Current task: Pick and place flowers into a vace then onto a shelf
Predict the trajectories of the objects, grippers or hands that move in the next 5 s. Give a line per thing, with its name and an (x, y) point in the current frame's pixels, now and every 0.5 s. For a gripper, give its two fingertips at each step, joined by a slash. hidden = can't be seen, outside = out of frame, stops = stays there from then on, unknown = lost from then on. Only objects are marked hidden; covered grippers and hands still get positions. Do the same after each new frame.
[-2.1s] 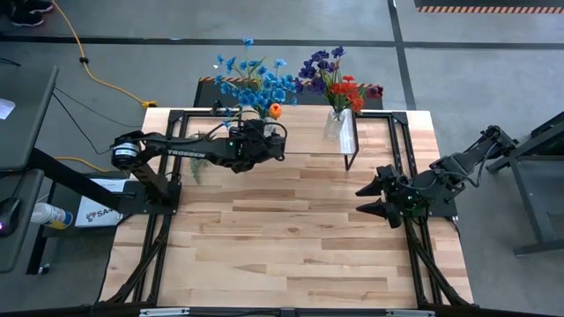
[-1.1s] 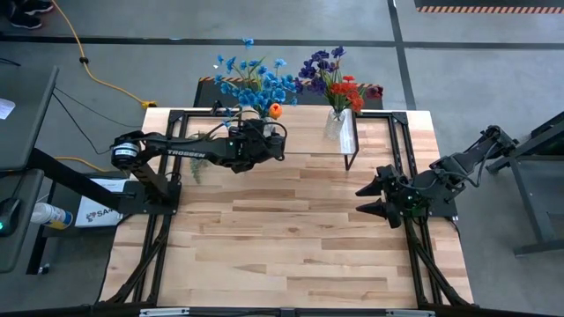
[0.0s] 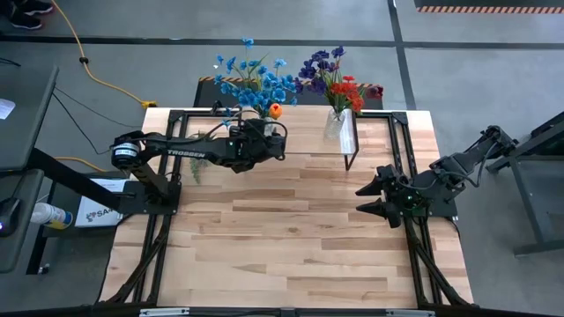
robot's left gripper: (255, 123)/(275, 127) (258, 121)/(279, 126) (258, 122)/(279, 128) (257, 123)/(279, 129) (256, 125)/(278, 131) (254, 128)/(276, 135) (256, 136)/(278, 146) (260, 166)/(278, 186) (232, 169)/(250, 192) (205, 157)/(218, 178) (195, 149)/(196, 151)
robot's right gripper: (356, 208)/(354, 195) (356, 208)/(354, 195) (356, 208)/(354, 195) (356, 209)/(354, 196) (356, 209)/(354, 195) (356, 209)/(354, 196) (356, 210)/(354, 197) (356, 210)/(353, 196) (368, 202)/(362, 185) (392, 175)/(387, 157) (410, 143)/(410, 143)

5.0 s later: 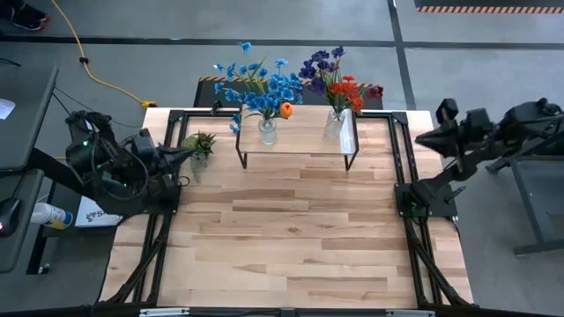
robot's left gripper: (195, 149)/(196, 151) (193, 152)/(195, 155) (195, 156)/(196, 157) (196, 156)/(197, 157) (204, 166)/(204, 167) (208, 171)/(208, 171) (218, 160)/(218, 160) (213, 155)/(216, 158) (220, 161)/(221, 161) stops
robot's right gripper: (410, 143)/(410, 143) (427, 146)/(424, 139) (428, 151)/(425, 144) (421, 161)/(417, 154) (415, 162)/(412, 156) (402, 172)/(399, 165) (392, 179)/(389, 172) (401, 173)/(398, 166) (393, 175)/(391, 169) (376, 188)/(374, 182) (371, 197)/(369, 190)

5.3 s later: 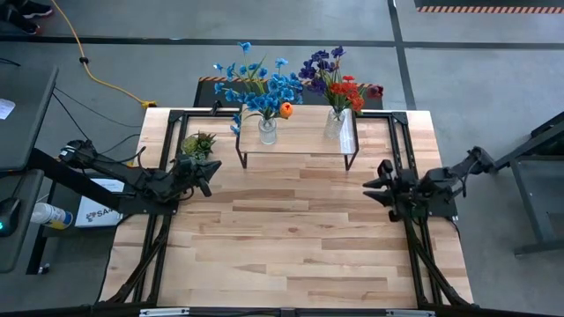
robot's right gripper: (364, 192)/(362, 186) (358, 180)/(358, 174) (359, 181)/(358, 175) (359, 179)/(358, 173) (358, 180)/(357, 173) (357, 177)/(356, 171) stops

